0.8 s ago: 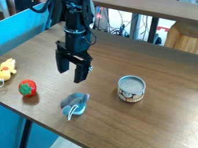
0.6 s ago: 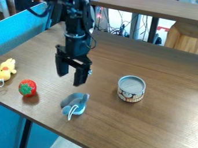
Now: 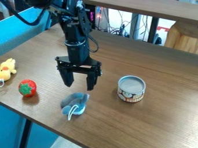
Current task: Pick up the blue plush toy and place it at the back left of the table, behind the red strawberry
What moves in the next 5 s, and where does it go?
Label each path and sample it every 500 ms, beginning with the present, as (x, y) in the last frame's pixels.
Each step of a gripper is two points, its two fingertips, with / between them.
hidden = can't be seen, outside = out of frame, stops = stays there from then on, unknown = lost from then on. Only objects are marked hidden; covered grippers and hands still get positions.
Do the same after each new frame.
blue plush toy: (75, 104) (72, 106) (69, 109) (61, 84) (45, 54) (25, 47) (19, 48) (30, 51) (37, 54) stops
black robot gripper: (70, 86)/(90, 90) (62, 95)/(83, 101) (59, 103)/(77, 108) (61, 79)/(72, 83) (54, 51)/(62, 55) (35, 44)/(41, 47) (28, 45)/(34, 48) (38, 51)/(44, 54) (38, 53)/(45, 57) (26, 51)/(34, 57) (13, 49)/(22, 57)

